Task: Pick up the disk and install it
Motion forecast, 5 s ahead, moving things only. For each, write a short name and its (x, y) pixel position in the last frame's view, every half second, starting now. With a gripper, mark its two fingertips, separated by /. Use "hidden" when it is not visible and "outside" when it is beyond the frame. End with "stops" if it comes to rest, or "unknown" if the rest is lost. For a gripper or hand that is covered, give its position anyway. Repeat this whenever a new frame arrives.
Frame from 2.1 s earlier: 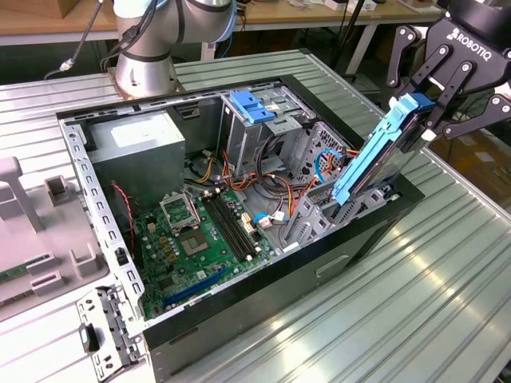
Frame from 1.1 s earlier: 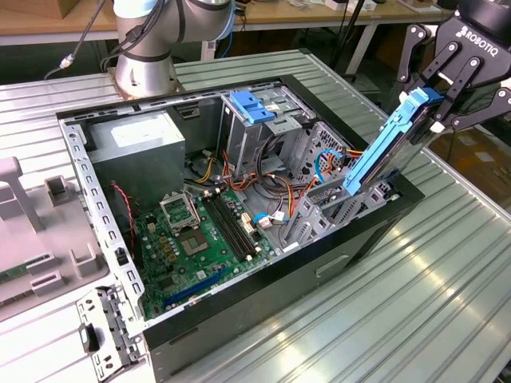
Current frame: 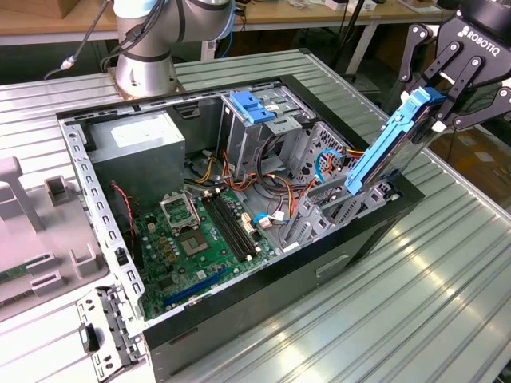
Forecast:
hard disk in blue caddy: (403, 139) (402, 139) (399, 141) (397, 141) (393, 143) (388, 144) (381, 144) (373, 143) (366, 146) (361, 150) (358, 155)
gripper: (402, 122)/(418, 137) (400, 123)/(416, 137) (398, 123)/(414, 138) (397, 124)/(412, 139) (393, 126)/(409, 141) (388, 128)/(404, 143) (381, 127)/(396, 142) (375, 127)/(389, 142) (366, 130)/(380, 144) (362, 134)/(375, 148) (359, 138)/(373, 152)

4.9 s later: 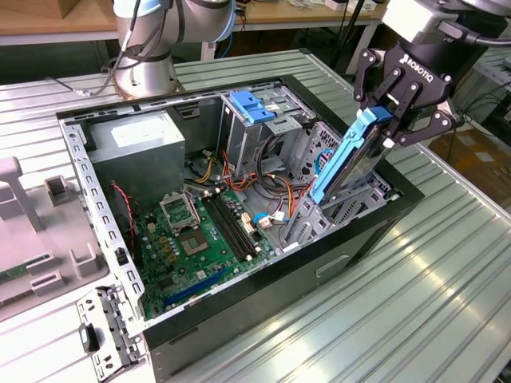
hard disk in blue caddy: (359, 154) (356, 157) (354, 160) (352, 164) (350, 168) (349, 170) (345, 178) (323, 211) stops
gripper: (360, 137)/(374, 151) (357, 142)/(370, 156) (355, 145)/(368, 159) (352, 150)/(365, 164) (350, 155)/(362, 168) (347, 158)/(360, 172) (347, 158)/(359, 172) (346, 156)/(362, 174) (348, 159)/(358, 171) (353, 165)/(353, 165) (353, 165)/(353, 165)

